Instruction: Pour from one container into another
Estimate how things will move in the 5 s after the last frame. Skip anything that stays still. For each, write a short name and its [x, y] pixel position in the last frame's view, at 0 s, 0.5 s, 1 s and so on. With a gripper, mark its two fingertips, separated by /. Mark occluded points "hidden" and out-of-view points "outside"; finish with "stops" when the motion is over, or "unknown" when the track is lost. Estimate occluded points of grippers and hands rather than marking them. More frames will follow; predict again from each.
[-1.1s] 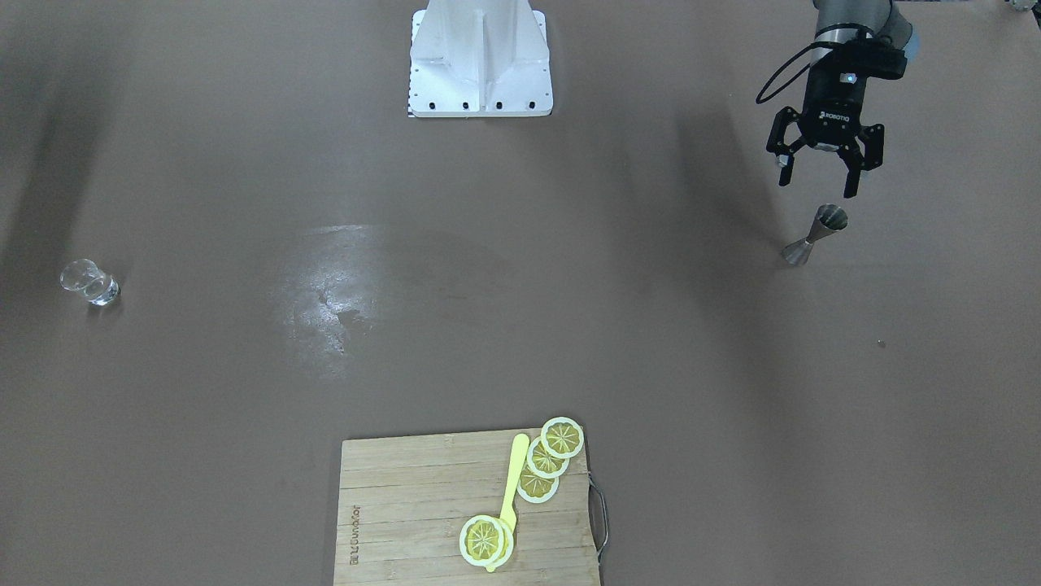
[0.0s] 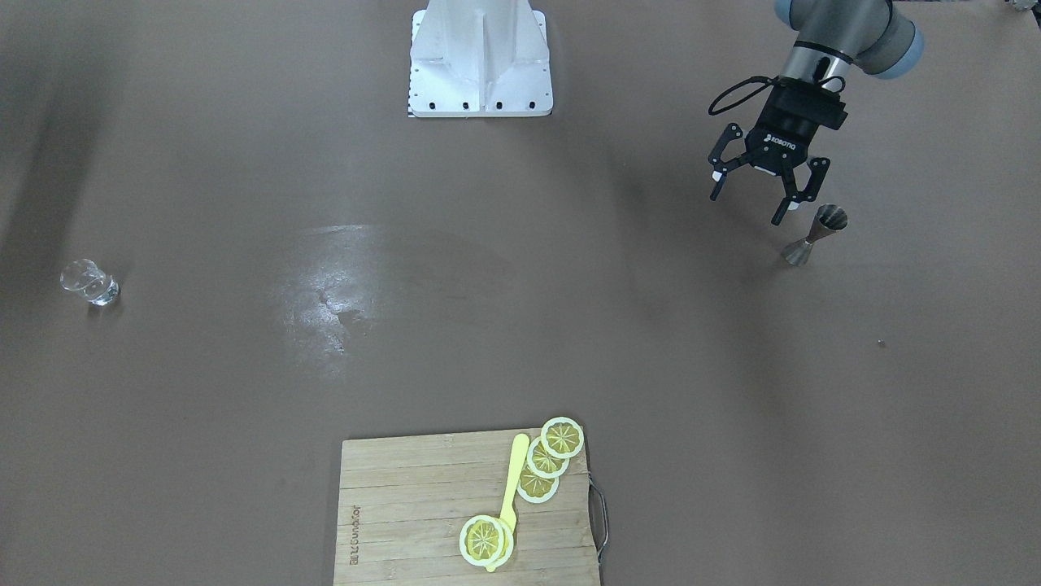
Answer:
robot's left gripper: [773, 226]/[715, 204] [783, 257]/[723, 230] [855, 284]/[789, 255] [989, 322]/[910, 296] outside/[986, 283] outside outside outside stops

